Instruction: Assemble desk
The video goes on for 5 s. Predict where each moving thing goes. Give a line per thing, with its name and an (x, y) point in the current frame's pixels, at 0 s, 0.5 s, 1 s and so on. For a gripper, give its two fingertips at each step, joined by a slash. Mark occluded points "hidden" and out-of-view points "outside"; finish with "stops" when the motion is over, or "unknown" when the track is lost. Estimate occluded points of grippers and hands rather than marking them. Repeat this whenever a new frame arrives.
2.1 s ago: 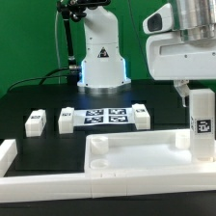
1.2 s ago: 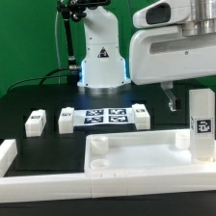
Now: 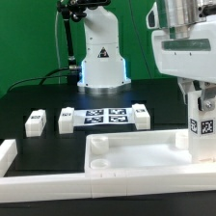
gripper: (193, 106)/(205, 109) (195, 104)/(210, 109) (185, 106)/outside (186, 109)/outside (188, 111)/outside (195, 110)/outside (193, 109)/(208, 112) (202, 107)/(208, 112) (197, 103)/outside (188, 106)/outside (181, 113)/outside

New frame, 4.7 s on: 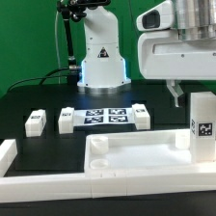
white table leg: (204, 127) (203, 127) (203, 127) (202, 127) (199, 127) (199, 128) (207, 129) (200, 128) stops
gripper: (187, 107)/outside (181, 117)/outside (193, 115)/(212, 114) (193, 113)/(212, 115) (191, 113)/(205, 116) (191, 113)/(200, 118) (214, 113)/(214, 117) (207, 112)/outside (198, 113)/outside (180, 113)/outside (192, 113)/(210, 114)

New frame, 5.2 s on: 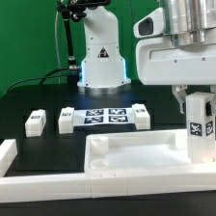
white table leg: (201, 128) (204, 128) (201, 129) (192, 128) stops
white tabletop: (151, 154) (151, 154) (145, 149) (140, 150) stops
gripper: (193, 113)/(210, 114) (200, 112)/(206, 116) (204, 112)/(203, 117) (201, 112)/(199, 117) (214, 77)/(214, 81) (214, 72)/outside outside outside (209, 79)/outside (188, 91)/outside (173, 100)/(209, 97)

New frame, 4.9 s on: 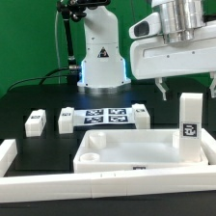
white table leg: (141, 117) (141, 117) (141, 117) (141, 117) (141, 117) (141, 117) (141, 117) (141, 117) (141, 117) (138, 115) (130, 103)
gripper: (174, 99)/(209, 97) (167, 105)/(203, 100) (141, 114)/(173, 110) (131, 113)/(163, 109) (133, 112)/(164, 109) (129, 113)/(159, 111) (128, 118)/(157, 117) (127, 121)/(155, 120) (131, 121)/(149, 121) (133, 121)/(146, 121) (129, 111)/(142, 111)

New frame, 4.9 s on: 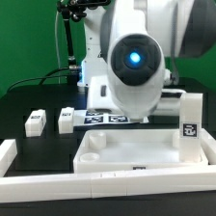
white table leg: (136, 109) (105, 78) (117, 86) (113, 69) (115, 83) (104, 94) (93, 105) (93, 114) (85, 121) (88, 126) (89, 127)
gripper: (131, 116)/(144, 116) (102, 84)/(116, 84) (105, 85)/(120, 85) (96, 52)/(114, 50) (102, 62)/(120, 59) (95, 73)/(114, 71) (83, 84)/(102, 84) (83, 93)/(100, 92) (73, 101)/(91, 101) (79, 107)/(97, 108) (79, 107)/(99, 108)

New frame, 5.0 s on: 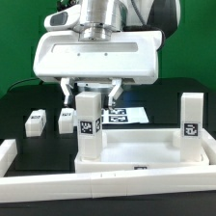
white table leg: (192, 127) (192, 127) (192, 127) (192, 127) (192, 127) (191, 127) (192, 127) (200, 124) (203, 127) stops
white table leg: (89, 127) (89, 127) (89, 127) (89, 127) (89, 127) (89, 127) (89, 127) (101, 129) (99, 132) stops
white tabletop: (141, 151) (141, 151) (141, 151) (141, 151) (141, 151) (141, 151) (141, 150) (149, 151) (151, 153) stops
gripper: (79, 107)/(99, 108) (69, 107)/(109, 109) (69, 102)/(109, 103) (59, 106)/(98, 107) (67, 101)/(106, 102) (70, 104)/(103, 106) (80, 104)/(94, 106) (97, 105)/(102, 110) (109, 108)/(104, 112) (100, 107)/(110, 113) (89, 110)/(116, 113)

